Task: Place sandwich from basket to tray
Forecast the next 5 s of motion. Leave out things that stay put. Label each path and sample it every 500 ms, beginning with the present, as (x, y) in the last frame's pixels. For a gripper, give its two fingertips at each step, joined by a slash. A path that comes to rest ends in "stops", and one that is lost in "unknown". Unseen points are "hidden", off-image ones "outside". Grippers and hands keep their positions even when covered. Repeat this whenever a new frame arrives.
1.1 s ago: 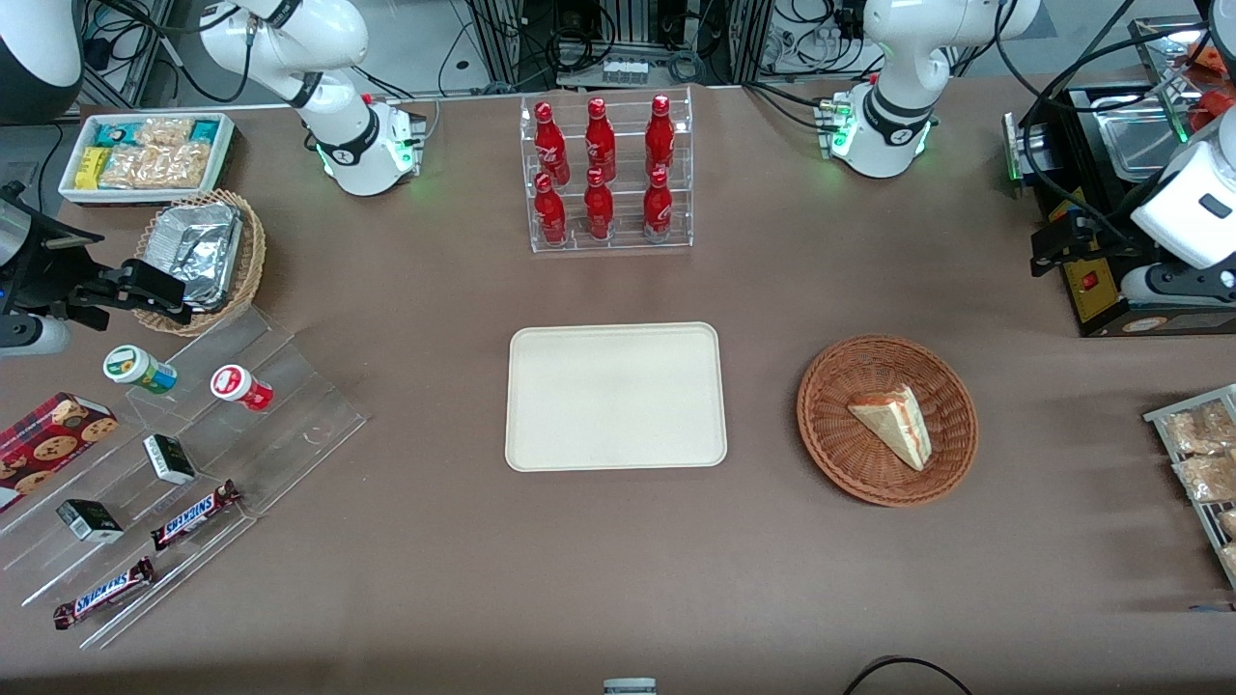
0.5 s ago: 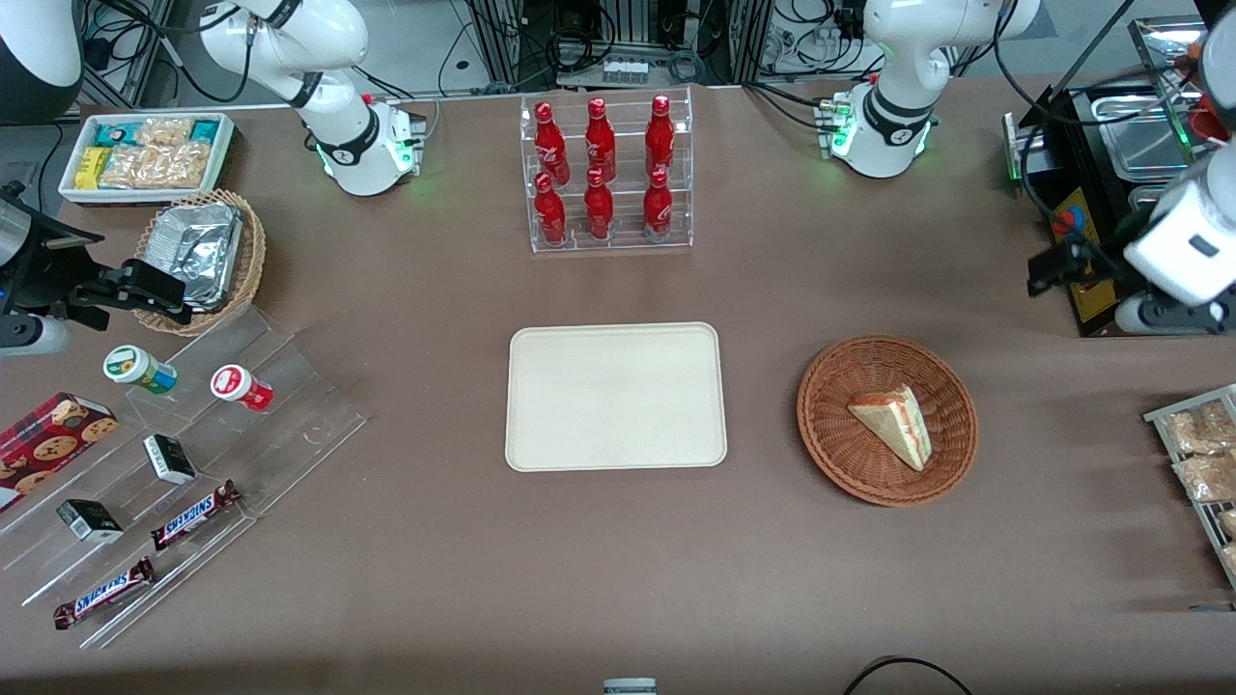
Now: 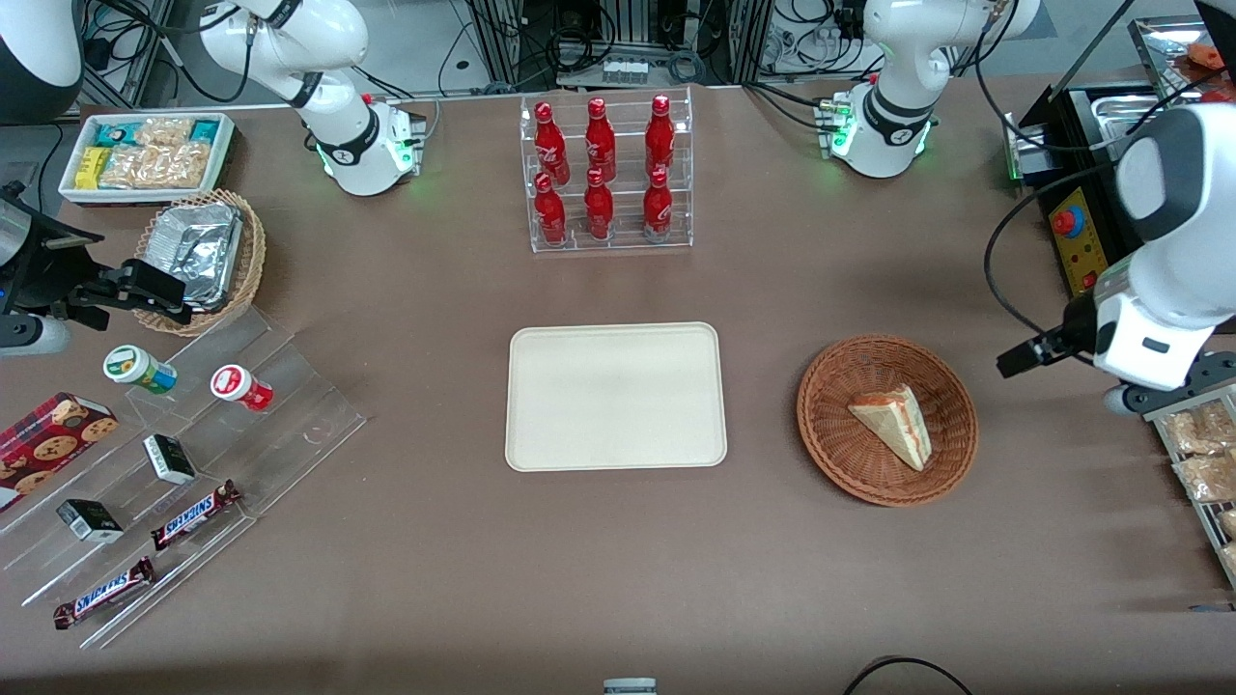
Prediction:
triangular sandwich: (894, 423) (894, 423) (894, 423) (894, 423) (894, 426) (896, 428) (853, 414) (800, 396) (722, 400) (661, 406) (641, 411)
gripper: (1006, 370)/(1066, 345) (975, 404)/(1014, 364) (916, 418)/(948, 379) (891, 421)/(923, 383) (885, 426)/(916, 389) (886, 420)/(904, 399) (915, 391)/(924, 381) (797, 356)/(808, 350) (706, 362)/(717, 358) (647, 380)/(659, 378) (638, 384)/(649, 382)

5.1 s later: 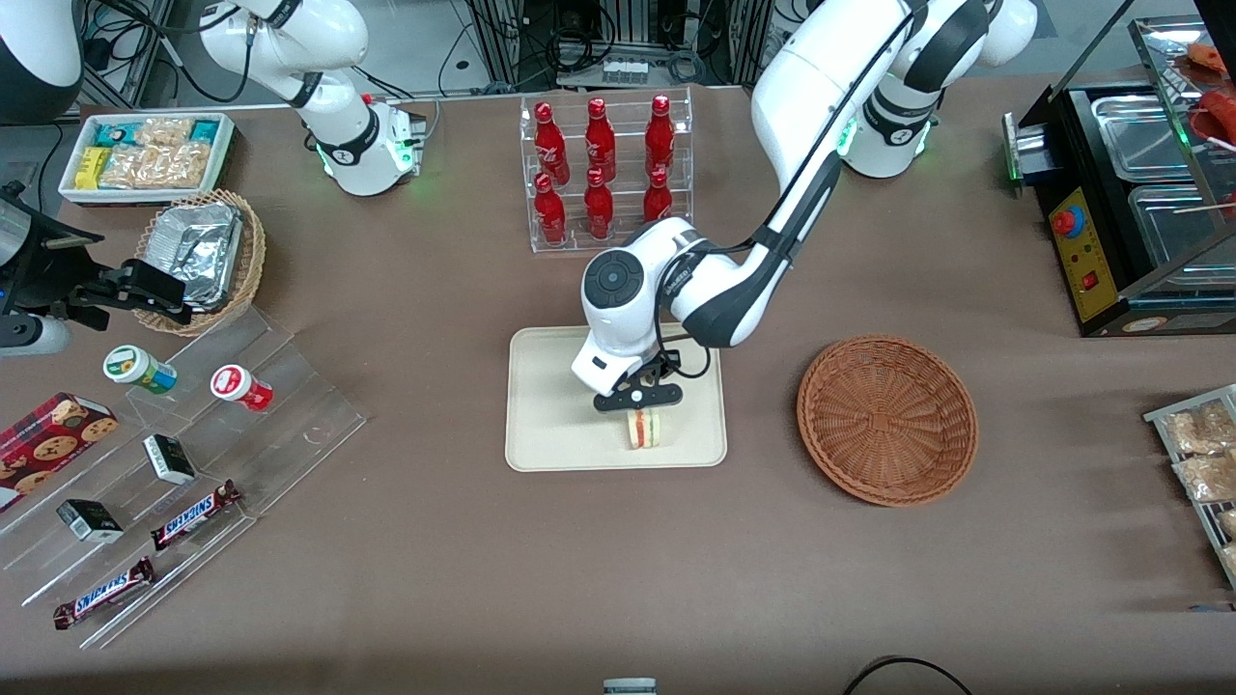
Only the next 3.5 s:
gripper: (637, 385)/(648, 384) (626, 388)/(653, 384) (622, 375)/(677, 366) (734, 368)/(799, 346) (895, 337)/(972, 326) (1015, 286)/(1099, 282) (1059, 287)/(1142, 284) (1051, 299)/(1130, 297)

